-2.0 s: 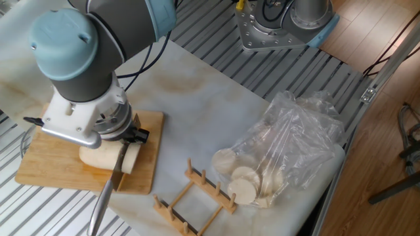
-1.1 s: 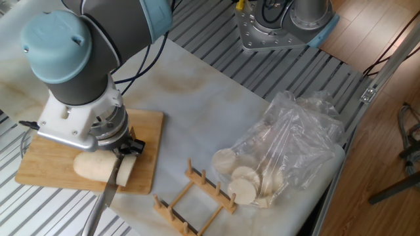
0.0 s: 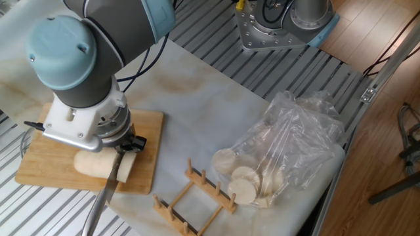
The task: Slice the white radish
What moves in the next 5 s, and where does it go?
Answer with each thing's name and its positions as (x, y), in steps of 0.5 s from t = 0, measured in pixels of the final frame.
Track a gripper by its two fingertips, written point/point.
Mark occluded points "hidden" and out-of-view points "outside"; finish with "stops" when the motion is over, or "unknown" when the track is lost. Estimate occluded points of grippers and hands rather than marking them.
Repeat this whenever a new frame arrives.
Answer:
steel cleaver: (110, 185) (111, 182) (112, 181) (112, 181) (112, 185) (112, 185) (112, 185) (111, 184) (111, 182) (114, 176) (117, 169)
white radish: (100, 163) (103, 160) (104, 159) (103, 159) (102, 164) (102, 163) (102, 162) (103, 161) (103, 160) (106, 153) (108, 146)
round white radish slice: (126, 167) (129, 163) (129, 162) (128, 163) (127, 167) (127, 167) (127, 166) (127, 165) (128, 163) (130, 157) (133, 149)
gripper: (125, 145)/(125, 145) (126, 146)/(125, 146) (125, 145)/(124, 144) (126, 144)/(121, 142) (126, 146)/(121, 145) (123, 152)/(118, 151) (119, 155)/(118, 155) (121, 148)/(120, 148) (125, 140)/(124, 140) (127, 135)/(126, 134) (127, 142)/(127, 142)

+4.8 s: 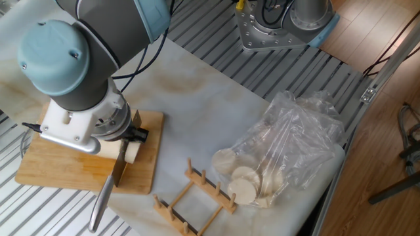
steel cleaver: (117, 168) (117, 169) (113, 180) (112, 178) (112, 176) (112, 176) (112, 176) (113, 176) (114, 182) stops
round white radish slice: (133, 149) (133, 149) (132, 152) (132, 149) (132, 147) (131, 147) (131, 147) (132, 148) (149, 155) (158, 155) (160, 155)
gripper: (127, 141)/(127, 141) (127, 145)/(126, 145) (124, 148)/(123, 148) (122, 146)/(121, 146) (122, 142)/(122, 142) (122, 142)/(122, 141) (123, 142)/(123, 142) (125, 147)/(124, 147) (124, 152)/(124, 151) (122, 153)/(121, 153) (121, 151)/(120, 151)

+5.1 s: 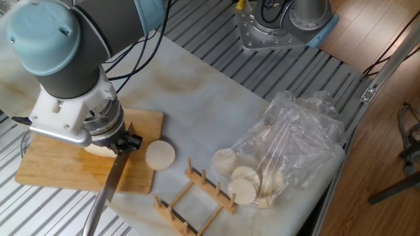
steel cleaver: (111, 184) (111, 184) (112, 180) (113, 176) (114, 173) (114, 170) (114, 170) (113, 172) stops
gripper: (121, 150)/(120, 150) (121, 150)/(120, 150) (123, 151)/(122, 151) (123, 145)/(123, 145) (124, 136)/(123, 136) (124, 136)/(124, 136) (123, 139)/(121, 138) (124, 140)/(120, 139) (126, 144)/(118, 142) (125, 147)/(117, 145) (121, 155)/(114, 153)

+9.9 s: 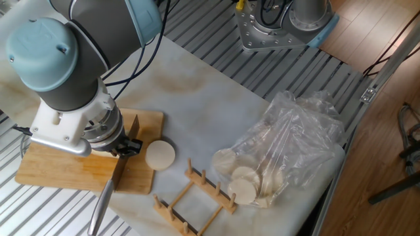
steel cleaver: (115, 174) (115, 174) (114, 174) (114, 174) (112, 174) (114, 174) (114, 174) (113, 173) (111, 169) (107, 163) (92, 140)
gripper: (125, 154)/(116, 151) (125, 154)/(116, 151) (123, 154)/(114, 152) (123, 156)/(115, 154) (121, 159)/(114, 157) (123, 161)/(116, 159) (123, 163)/(116, 161) (120, 162)/(118, 162) (120, 159)/(120, 159) (117, 153)/(116, 153) (105, 134)/(105, 134)

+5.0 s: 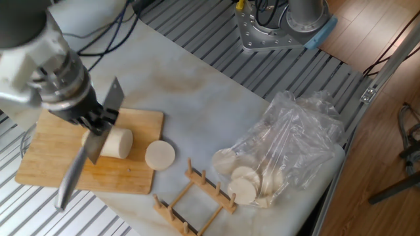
steel cleaver: (92, 140) (84, 134) (78, 134) (76, 133) (76, 132) (83, 129) (94, 124) (99, 124) (100, 128) (100, 131) (100, 132)
gripper: (102, 131)/(101, 131) (92, 124)/(91, 124) (87, 123)/(86, 123) (84, 122)/(83, 122) (83, 121)/(82, 121) (90, 120)/(90, 120) (100, 115)/(99, 115) (106, 115)/(105, 115) (107, 121)/(106, 120) (107, 124)/(107, 124) (107, 124)/(107, 124)

